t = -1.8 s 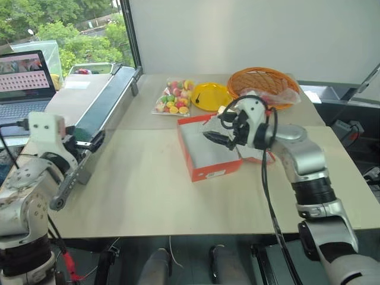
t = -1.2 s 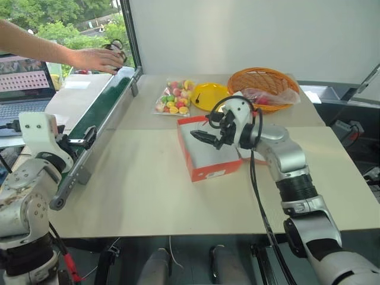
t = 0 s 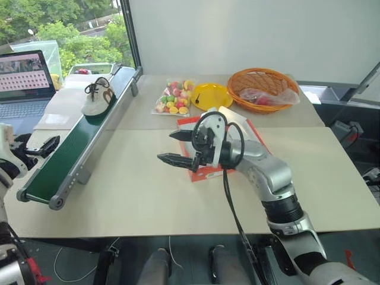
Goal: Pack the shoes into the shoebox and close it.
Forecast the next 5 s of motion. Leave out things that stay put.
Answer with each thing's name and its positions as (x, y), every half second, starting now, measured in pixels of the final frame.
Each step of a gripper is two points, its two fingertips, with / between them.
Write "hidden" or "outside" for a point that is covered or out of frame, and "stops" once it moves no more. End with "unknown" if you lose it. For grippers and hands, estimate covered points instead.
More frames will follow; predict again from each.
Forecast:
white sneaker with brown markings: (98, 98) (82, 118) (66, 138) (62, 138) (106, 98) (155, 78) (174, 81) (191, 82) (214, 110) (215, 138) (216, 139)
left gripper: (59, 137)/(31, 134) (62, 139)/(37, 136) (62, 139)/(42, 136) (60, 132)/(54, 125) (100, 92)/(92, 88) (148, 73)/(141, 71) (163, 81)/(155, 80) (162, 107)/(149, 104) (172, 124)/(157, 120) (175, 129)/(161, 125) (168, 145)/(154, 137)
right gripper: (157, 156)/(169, 135) (161, 161)/(173, 141) (163, 162)/(176, 141) (166, 157)/(179, 138) (165, 131)/(181, 121) (158, 104)/(173, 105) (173, 93)/(183, 96) (193, 93)/(200, 95) (218, 117)/(222, 116) (219, 143)/(223, 141) (220, 143)/(223, 140)

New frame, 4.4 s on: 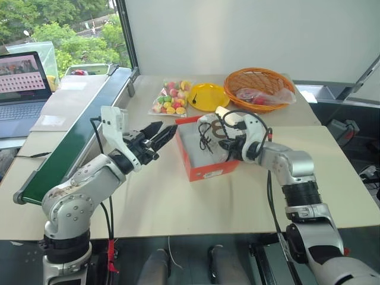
white sneaker with brown markings: hidden hidden hidden hidden hidden (118, 72) (107, 87) (96, 103) (83, 121) (70, 138) (81, 117)
left gripper: (177, 125)/(163, 122) (170, 142)/(155, 134) (170, 156)/(157, 145) (171, 164)/(160, 152) (153, 151)/(139, 142) (122, 127)/(104, 123) (95, 127)/(73, 127) (70, 129)/(44, 131) (68, 135)/(48, 135) (65, 142)/(52, 139) (78, 121)/(68, 118)
right gripper: (218, 143)/(223, 141) (219, 143)/(223, 140) (217, 145)/(223, 136) (212, 129)/(223, 113) (192, 125)/(205, 105) (164, 135)/(178, 113) (157, 141)/(171, 119) (151, 147)/(164, 126) (154, 153)/(167, 131) (156, 158)/(169, 136) (157, 155)/(171, 134)

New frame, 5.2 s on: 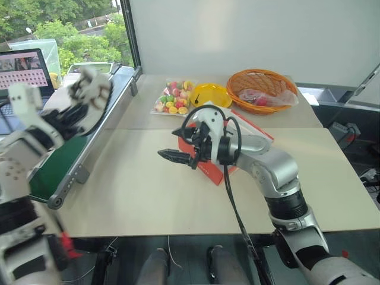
white sneaker with brown markings: (91, 102) (110, 58) (154, 59) (169, 57) (181, 63) (187, 67) (193, 72) (208, 112) (212, 133) (211, 143) (213, 149)
left gripper: (87, 106)/(78, 104) (110, 67)/(103, 67) (153, 69)/(146, 69) (166, 67)/(159, 68) (174, 76)/(165, 78) (170, 91)/(159, 92) (167, 105)/(153, 107) (181, 147)/(167, 135) (178, 150)/(164, 136) (177, 148)/(163, 134) (181, 147)/(167, 133)
right gripper: (158, 152)/(172, 132) (170, 102)/(185, 103) (175, 85)/(189, 90) (180, 82)/(190, 86) (184, 79)/(192, 84) (191, 85)/(198, 88) (198, 91)/(204, 92) (220, 121)/(224, 118) (221, 138)/(225, 134) (219, 148)/(223, 142) (221, 154)/(224, 148)

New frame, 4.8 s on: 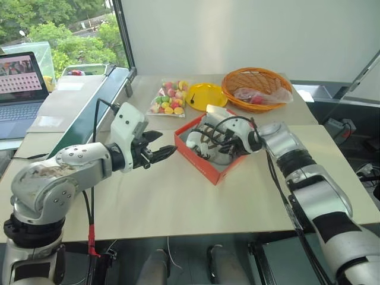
white sneaker with brown markings: (218, 138) (225, 139) (228, 138) (229, 138) (228, 137) (228, 137) (225, 136) (221, 135) (202, 139) (197, 137) (192, 135)
white sneaker with brown markings: (210, 147) (218, 151) (223, 154) (224, 154) (224, 153) (224, 153) (221, 153) (218, 151) (194, 154) (188, 151) (182, 148)
red shoebox with hinged lid: (218, 146) (223, 146) (226, 147) (227, 147) (226, 146) (226, 146) (223, 145) (219, 144) (201, 145) (196, 143) (191, 140)
left gripper: (178, 147)/(163, 134) (186, 147)/(172, 133) (192, 147)/(178, 133) (193, 145)/(180, 130) (195, 141)/(183, 125) (195, 140)/(183, 122) (189, 136)/(178, 118) (191, 137)/(179, 119) (191, 137)/(180, 119) (193, 135)/(182, 117) (194, 133)/(183, 115)
right gripper: (218, 151)/(222, 145) (226, 158)/(227, 152) (230, 162)/(228, 153) (243, 151)/(246, 140) (281, 136)/(287, 133) (277, 153)/(277, 145) (267, 155)/(265, 147) (256, 151)/(255, 143) (233, 150)/(235, 146) (227, 147)/(229, 143) (222, 141)/(223, 138)

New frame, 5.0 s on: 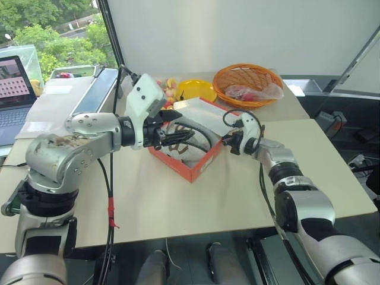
white sneaker with brown markings: (192, 135) (186, 132) (186, 135) (187, 140) (187, 142) hidden hidden hidden hidden hidden hidden
white sneaker with brown markings: (182, 148) (175, 145) (174, 148) (174, 152) (174, 153) hidden hidden hidden hidden hidden hidden
red shoebox with hinged lid: (191, 140) (188, 138) (188, 140) (188, 144) (183, 147) (178, 149) (178, 149) (177, 150) (172, 153) (170, 151) (167, 150)
left gripper: (194, 133)/(183, 115) (194, 133)/(182, 115) (193, 132)/(182, 113) (192, 130)/(181, 111) (188, 130)/(177, 110) (184, 133)/(172, 114) (182, 138)/(170, 120) (170, 139)/(156, 123) (167, 143)/(153, 127) (162, 146)/(149, 129) (158, 148)/(145, 131)
right gripper: (222, 141)/(223, 138) (212, 134)/(214, 131) (217, 141)/(218, 137) (225, 153)/(225, 147) (212, 140)/(214, 136) (192, 145)/(195, 142) (180, 138)/(184, 135) (166, 145)/(170, 141) (156, 152)/(158, 147) (149, 158)/(151, 153) (142, 163)/(144, 159)

